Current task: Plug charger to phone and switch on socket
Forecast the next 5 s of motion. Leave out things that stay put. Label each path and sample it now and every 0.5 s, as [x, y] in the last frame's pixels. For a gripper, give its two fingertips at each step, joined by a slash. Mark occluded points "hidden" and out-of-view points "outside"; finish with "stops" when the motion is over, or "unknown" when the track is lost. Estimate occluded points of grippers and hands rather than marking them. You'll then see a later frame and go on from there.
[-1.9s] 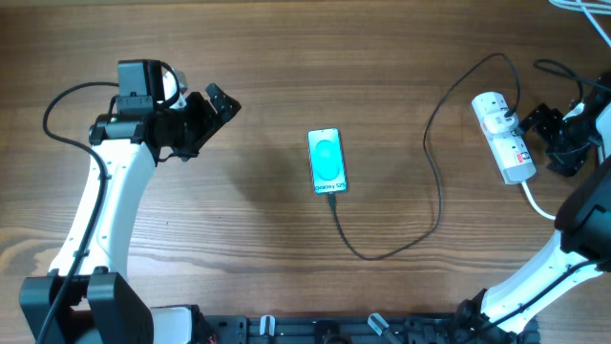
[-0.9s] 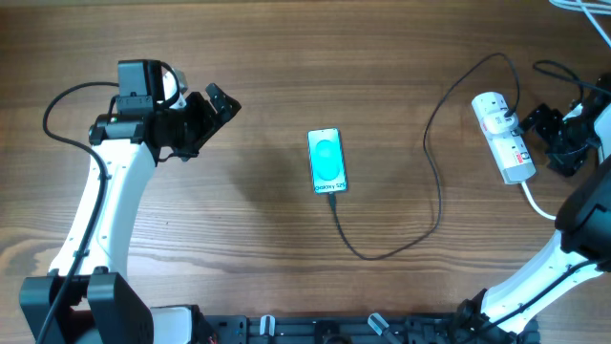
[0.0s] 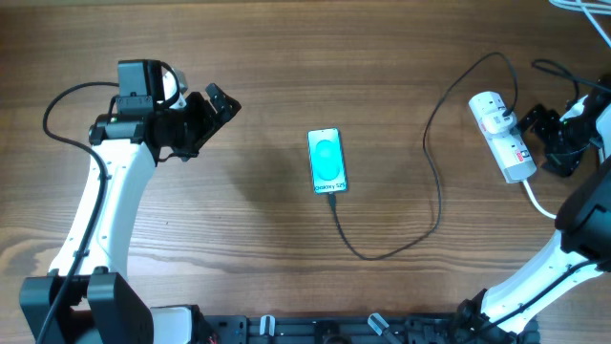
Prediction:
robot's right gripper: [512, 132]/[542, 163] [513, 132]/[543, 163] [516, 131]/[545, 163] [514, 131]/[544, 163] [513, 132]/[542, 165] [513, 138]/[543, 172] [525, 124]/[557, 158] [515, 130]/[546, 162] [514, 131]/[546, 162] [513, 133]/[545, 163] [516, 128]/[556, 152]

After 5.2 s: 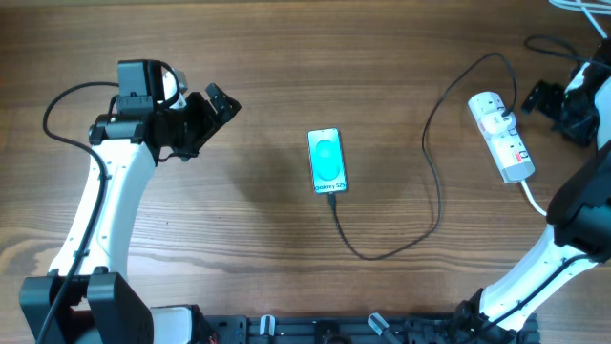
robot's left gripper: [207, 136]/[238, 107] [207, 136]/[238, 107] [207, 136]/[238, 107] [164, 132]/[209, 117] [151, 159]/[199, 160] [140, 165]/[190, 171] [165, 187]/[202, 176] stops
robot's right gripper: [525, 109]/[565, 132] [546, 69]/[586, 92] [546, 69]/[586, 92] [546, 69]/[586, 92] [547, 69]/[587, 92] [547, 69]/[587, 92] [547, 69]/[587, 92] [547, 69]/[587, 92] [550, 50]/[594, 73] outside [466, 81]/[517, 90]

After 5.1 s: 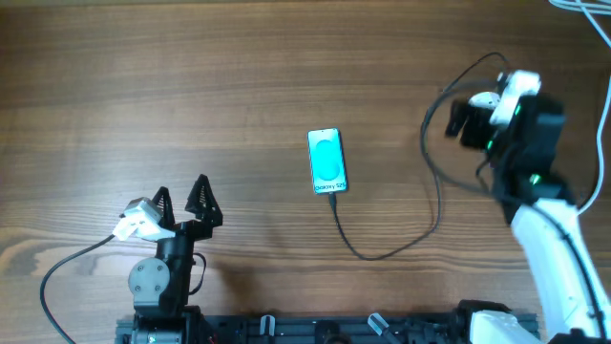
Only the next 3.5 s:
robot's right gripper: [453, 106]/[501, 114] [428, 184]/[471, 189] [423, 205]/[465, 209] [440, 177]/[487, 178] [445, 175]/[494, 174] stops

